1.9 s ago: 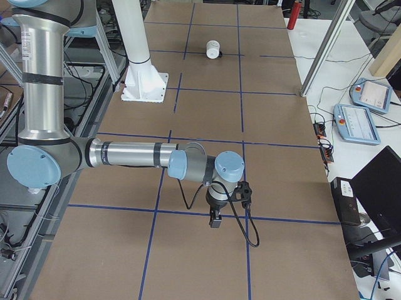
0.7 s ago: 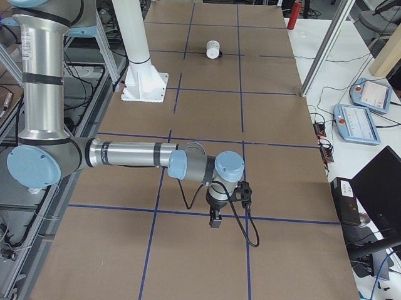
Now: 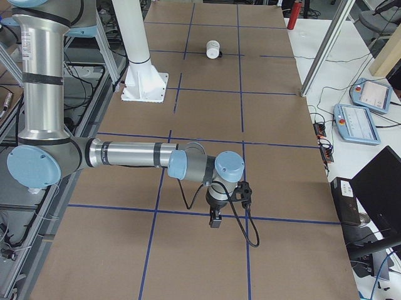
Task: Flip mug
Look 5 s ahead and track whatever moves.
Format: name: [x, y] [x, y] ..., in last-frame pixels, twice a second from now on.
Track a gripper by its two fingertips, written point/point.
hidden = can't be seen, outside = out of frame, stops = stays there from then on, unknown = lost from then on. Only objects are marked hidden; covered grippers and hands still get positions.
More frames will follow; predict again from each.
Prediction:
right gripper: outside outside [222, 26]/[220, 30] [224, 25]/[223, 30] [225, 27]/[225, 32] [221, 32]/[222, 37] [218, 36]/[218, 41] [215, 39]/[216, 43] [213, 41]/[213, 44] stops

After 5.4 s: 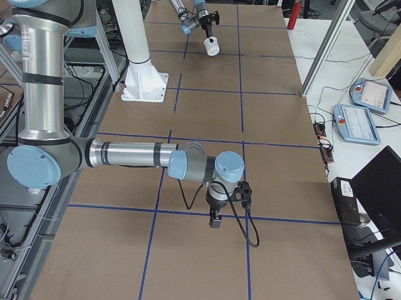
white mug: [212, 46] [216, 48] [219, 50] [217, 60] [215, 70] [213, 78] [211, 84] stops
right gripper: [212, 41]/[212, 43] [217, 44]/[216, 45] [221, 47]/[220, 47] [219, 59]/[219, 59] [218, 72]/[218, 70] [216, 82]/[216, 80] [214, 88]/[214, 86] [215, 88]/[213, 85] [216, 85]/[212, 81] [225, 60]/[222, 56] [234, 35]/[232, 31]

